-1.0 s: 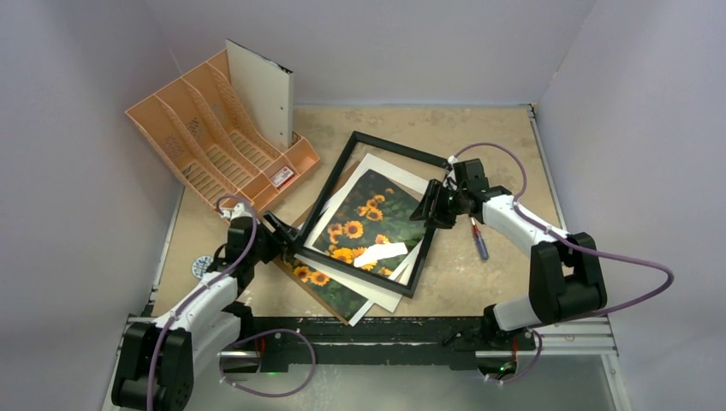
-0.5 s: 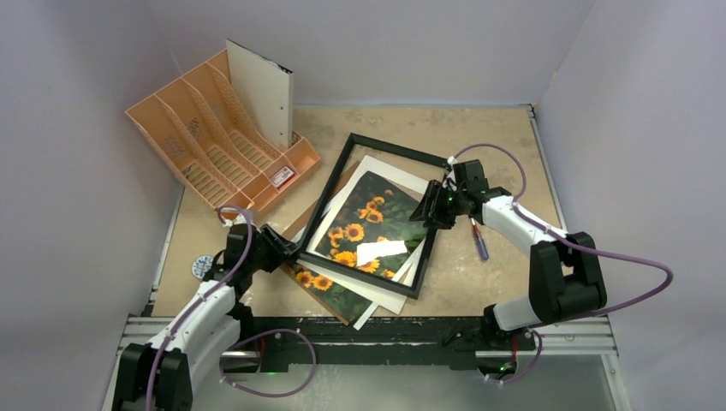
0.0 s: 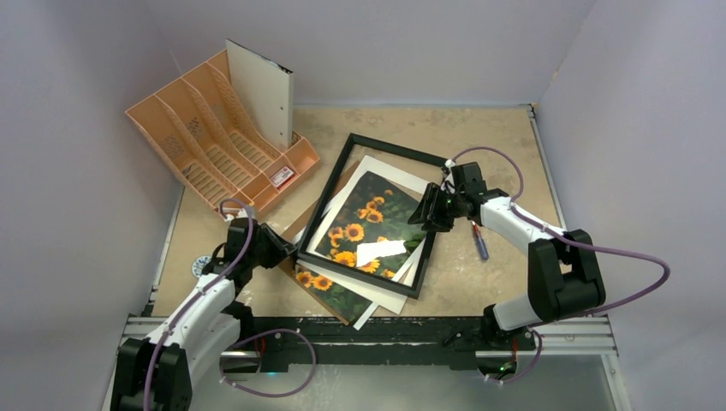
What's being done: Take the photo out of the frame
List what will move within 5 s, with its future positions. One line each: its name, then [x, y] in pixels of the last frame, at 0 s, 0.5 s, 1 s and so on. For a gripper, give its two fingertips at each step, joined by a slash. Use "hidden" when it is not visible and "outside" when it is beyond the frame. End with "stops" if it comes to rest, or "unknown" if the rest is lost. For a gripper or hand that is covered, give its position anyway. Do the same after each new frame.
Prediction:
sunflower photo: [358, 243] [349, 242] [325, 234] [311, 178] [317, 151] [359, 176] [350, 187] [340, 211] [347, 232] [353, 237] [353, 238]
robot's left gripper: [289, 250]/[293, 247] [282, 255]/[285, 253] [270, 208]/[272, 207] [259, 129]/[261, 128] [296, 102]/[297, 102] [334, 109]/[334, 109] [305, 187]/[306, 186] [271, 210]/[273, 209] [275, 227]/[277, 226] [277, 238]/[279, 237] [278, 241]/[279, 239]
robot's right gripper: [409, 221]/[421, 227] [409, 221]/[421, 227] [416, 221]/[431, 227] [419, 224]/[435, 231] [423, 218]/[440, 226] [428, 210]/[444, 221] [419, 224]/[433, 236] [387, 239]/[401, 250] [372, 262]/[387, 274] [369, 274]/[384, 289] [371, 287]/[382, 301]

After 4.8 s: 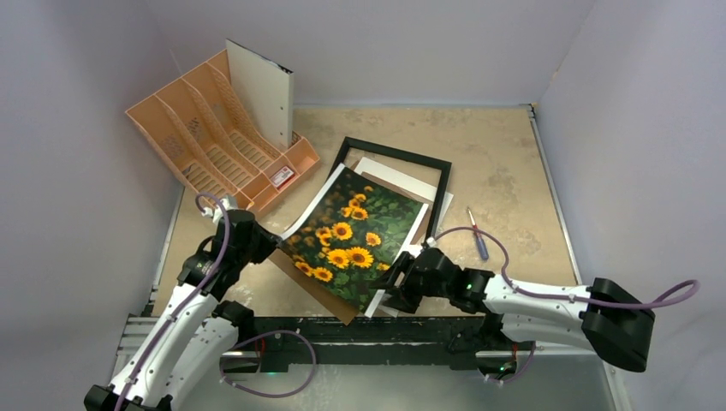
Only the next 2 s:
sunflower photo: [354, 238] [351, 232] [355, 214] [368, 227] [368, 227]
robot's left gripper: [278, 239]/[279, 237] [281, 246]/[283, 245] [284, 254]/[286, 252] [287, 255]/[293, 252] [292, 233]/[315, 229]
robot's right gripper: [370, 286]/[384, 301] [370, 282]/[370, 282] [397, 243]/[397, 243] [412, 259]/[417, 262] [421, 228]/[447, 236]

